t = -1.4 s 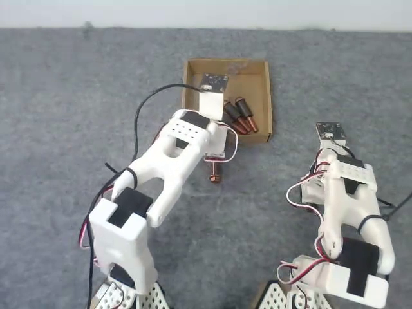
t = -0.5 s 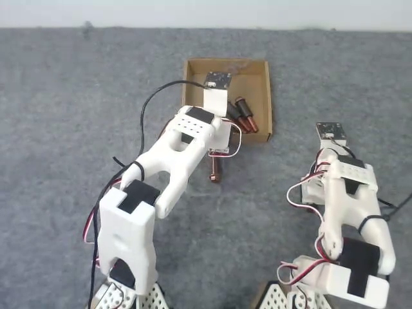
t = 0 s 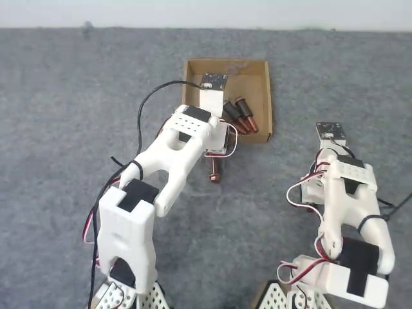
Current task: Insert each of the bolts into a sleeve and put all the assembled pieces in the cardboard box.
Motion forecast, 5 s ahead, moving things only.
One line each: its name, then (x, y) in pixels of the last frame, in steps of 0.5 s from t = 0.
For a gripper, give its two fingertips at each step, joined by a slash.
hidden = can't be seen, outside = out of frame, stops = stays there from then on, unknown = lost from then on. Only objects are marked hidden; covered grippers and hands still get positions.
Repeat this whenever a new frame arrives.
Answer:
copper bolt: (215, 165) hidden hidden hidden hidden hidden (203, 211) (203, 211) (203, 211) (203, 207) (203, 202)
left gripper: (209, 158)/(220, 159) (206, 170)/(215, 173) (204, 183)/(211, 188) (202, 195)/(207, 202) (193, 198)/(200, 206) (185, 201)/(193, 210) (179, 204)/(189, 214) (184, 208)/(194, 219) (189, 209)/(198, 221) (190, 203)/(197, 213) (187, 196)/(196, 204)

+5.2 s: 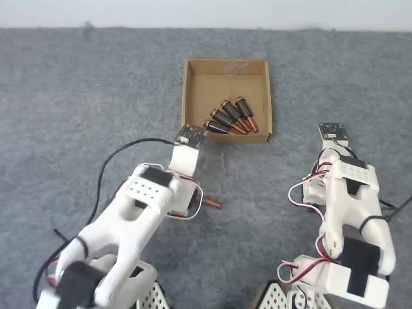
copper bolt: (202, 200) (201, 201) (201, 201) (201, 201) (199, 200) (199, 198) (201, 193) (203, 188) (203, 184) stops
left gripper: (185, 194)/(195, 201) (183, 193)/(195, 198) (181, 193)/(195, 194) (182, 194)/(196, 194) (184, 195)/(197, 195) (187, 193)/(199, 192) (190, 188)/(201, 187) (193, 183)/(204, 181) (196, 179)/(208, 177) (198, 178)/(212, 175) (199, 179)/(211, 176)

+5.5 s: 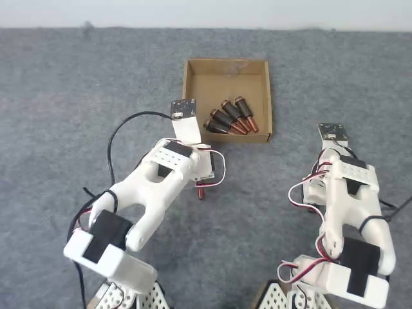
copper bolt: (199, 180) (191, 185) (149, 164) (142, 163) (139, 162) (138, 160) (138, 159) (138, 159) (140, 152) (148, 118) (183, 99)
black sleeve: (313, 203) (313, 203) (313, 203) hidden hidden (277, 74) (268, 91) (238, 127) (220, 158) (214, 163) (213, 164)
left gripper: (194, 174)/(203, 173) (186, 178)/(194, 177) (143, 162)/(151, 158) (135, 160)/(143, 156) (132, 160)/(140, 156) (132, 158)/(140, 154) (131, 156)/(139, 153) (131, 156)/(139, 153) (133, 149)/(141, 145) (142, 112)/(151, 110) (178, 92)/(187, 93)
right gripper: (308, 201)/(319, 201) (308, 201)/(319, 201) (308, 201)/(319, 201) (290, 145)/(301, 144) (279, 98)/(290, 96) (273, 76)/(285, 74) (261, 90)/(274, 88) (231, 128)/(244, 124) (213, 159)/(226, 153) (207, 164)/(220, 157) (206, 165)/(219, 158)

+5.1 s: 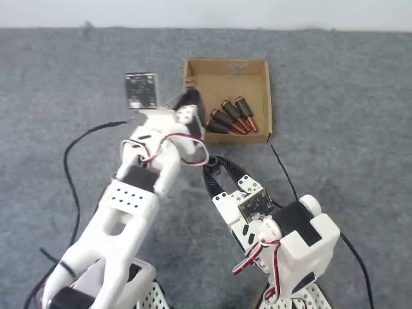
copper bolt: (192, 96) (222, 116) (220, 113) (220, 114) (218, 114) (218, 115) (220, 115) (223, 112) (226, 109) (228, 108) (229, 111)
black sleeve: (213, 164) (214, 164) (220, 157) (222, 152) (224, 148) (227, 144) (231, 142) (233, 142) stops
left gripper: (187, 89)/(196, 90) (218, 110)/(226, 112) (215, 107)/(224, 109) (215, 108)/(224, 110) (214, 109)/(222, 111) (214, 109)/(223, 111) (216, 109)/(225, 111) (219, 106)/(228, 108) (222, 103)/(231, 105) (224, 102)/(232, 104) (225, 105)/(234, 107)
right gripper: (206, 165)/(219, 158) (207, 165)/(220, 158) (213, 158)/(225, 152) (216, 153)/(228, 147) (217, 149)/(230, 144) (220, 146)/(233, 141) (225, 142)/(238, 138) (227, 142)/(240, 138) stops

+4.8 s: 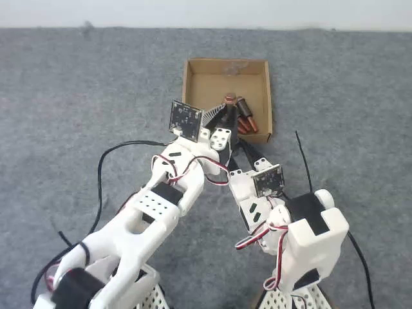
copper bolt: (229, 111) (229, 111) (232, 122) (235, 125) (234, 124) (236, 131) (239, 133) (243, 134) (244, 138) (248, 144) (250, 144)
black sleeve: (236, 143) (236, 144) (236, 147) (237, 148) (237, 148) (240, 143) (244, 140) (246, 139) (246, 140) stops
left gripper: (225, 105)/(234, 108) (225, 104)/(234, 107) (229, 115)/(237, 118) (232, 118)/(240, 122) (231, 117)/(239, 121) (232, 124)/(240, 128) (235, 127)/(244, 131) (238, 128)/(248, 132) (237, 131)/(251, 136) (234, 133)/(255, 142) (224, 137)/(236, 144)
right gripper: (229, 143)/(242, 140) (229, 144)/(242, 140) (229, 149)/(241, 144) (230, 150)/(243, 145) (230, 150)/(243, 145) (234, 144)/(246, 139) (238, 140)/(250, 136) (240, 139)/(252, 136) (241, 140)/(253, 136) stops

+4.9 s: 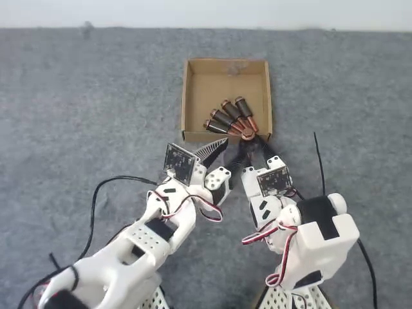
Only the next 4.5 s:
copper bolt: (249, 144) (251, 144) (252, 144) (256, 114) (254, 101) (253, 105) (253, 109) stops
black sleeve: (248, 140) (250, 141) (252, 141) (255, 110) (253, 96) (252, 99) stops
left gripper: (227, 138)/(246, 149) (190, 141)/(195, 144) (138, 151)/(142, 151) (135, 174)/(140, 175) stops
right gripper: (243, 139)/(256, 136) (244, 140)/(258, 136) (245, 140)/(259, 136) (249, 108)/(262, 105) (247, 95)/(260, 92) (246, 100)/(258, 97) (246, 100)/(258, 97) (257, 105)/(266, 103) (278, 132)/(283, 132) (290, 151)/(294, 150)

